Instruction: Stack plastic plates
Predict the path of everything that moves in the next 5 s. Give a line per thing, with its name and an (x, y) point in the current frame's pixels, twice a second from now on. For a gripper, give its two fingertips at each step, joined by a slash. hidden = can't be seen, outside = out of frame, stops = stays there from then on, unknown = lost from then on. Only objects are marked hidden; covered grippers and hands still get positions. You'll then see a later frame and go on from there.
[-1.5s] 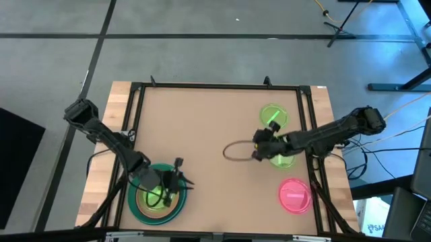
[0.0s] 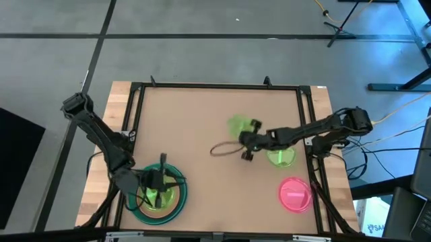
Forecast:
translucent green plate: (241, 127) (213, 150) (186, 173) (163, 191) (159, 192) stops
translucent green plate: (281, 153) (281, 153) (281, 153) (281, 153) (281, 153) (281, 153) (281, 153) (281, 153) (268, 154) (245, 159) (231, 168)
robot's left gripper: (186, 180)/(186, 183) (180, 166)/(180, 170) (183, 160)/(183, 163) (183, 160)/(183, 163) (183, 160)/(183, 163) (183, 160)/(183, 164) (183, 160)/(183, 164) (183, 165)/(183, 168) (183, 163)/(183, 166) (192, 160)/(192, 169) (204, 167)/(203, 175)
robot's right gripper: (240, 138)/(240, 138) (217, 179)/(217, 179) (192, 199)/(192, 199) (175, 202)/(175, 202) (174, 203)/(171, 197) (210, 198)/(206, 191) (249, 177)/(248, 170) (275, 169)/(277, 163) (275, 164)/(275, 164) (249, 172)/(249, 172) (237, 183)/(237, 183)

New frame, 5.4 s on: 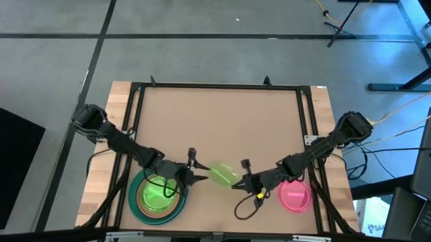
translucent green plate: (224, 175) (219, 174) (210, 173) (175, 182) (157, 187) stops
translucent pink plate: (295, 195) (295, 195) (295, 195) (295, 195) (295, 195) (295, 195) (295, 195) (294, 194) (289, 189) (274, 176) (264, 168)
tan plate: (158, 197) (158, 197) (158, 197) (158, 197) (158, 193) (158, 188) stops
robot's left gripper: (210, 170)/(208, 177) (208, 178)/(207, 182) (202, 178)/(202, 179) (168, 196)/(168, 196) (153, 199)/(153, 201) (154, 199)/(154, 206) (174, 195)/(173, 202) (175, 194)/(174, 200) (175, 193)/(174, 199) (176, 192)/(175, 199) (177, 190)/(176, 196)
robot's right gripper: (232, 187)/(232, 187) (230, 187)/(230, 187) (237, 185)/(235, 177) (239, 183)/(237, 175) (238, 182)/(237, 174) (246, 182)/(246, 175) (271, 201)/(273, 195) (282, 196)/(286, 191) (266, 185)/(269, 179) (243, 169)/(244, 163) (263, 195)/(262, 187)

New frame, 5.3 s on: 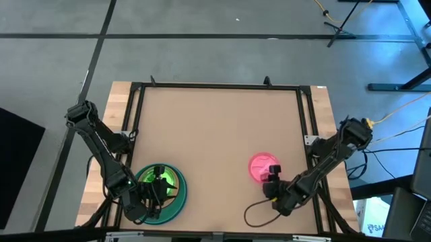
translucent pink plate: (264, 168) (259, 164) (236, 172) (228, 175) (223, 175) (219, 176) (191, 179) (163, 182) (152, 183) stops
robot's left gripper: (177, 189)/(176, 196) (179, 187)/(178, 194) (194, 180)/(193, 188) (209, 174)/(208, 182) (211, 179)/(209, 185) (208, 183)/(208, 184) (173, 190)/(173, 190) (147, 192)/(147, 194) (145, 193)/(145, 200) (177, 154)/(177, 158) (186, 140)/(186, 140)
robot's right gripper: (263, 188)/(262, 181) (260, 178)/(260, 177) (240, 186)/(240, 186) (231, 193)/(231, 193) (230, 194)/(230, 194) (229, 191)/(229, 188) (237, 188)/(236, 179) (234, 183)/(234, 174) (232, 177)/(232, 168) (235, 159)/(235, 156) (252, 140)/(252, 140)

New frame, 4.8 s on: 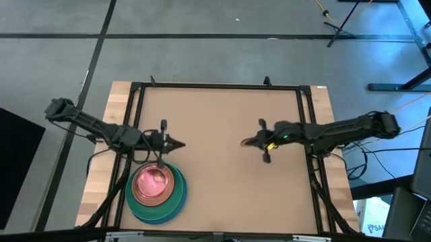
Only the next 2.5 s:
robot's left gripper: (185, 147)/(185, 147) (181, 135)/(181, 135) (171, 128)/(171, 128) (170, 134)/(170, 134) stops
robot's right gripper: (244, 146)/(244, 146) (262, 138)/(262, 138) (269, 140)/(269, 140) stops

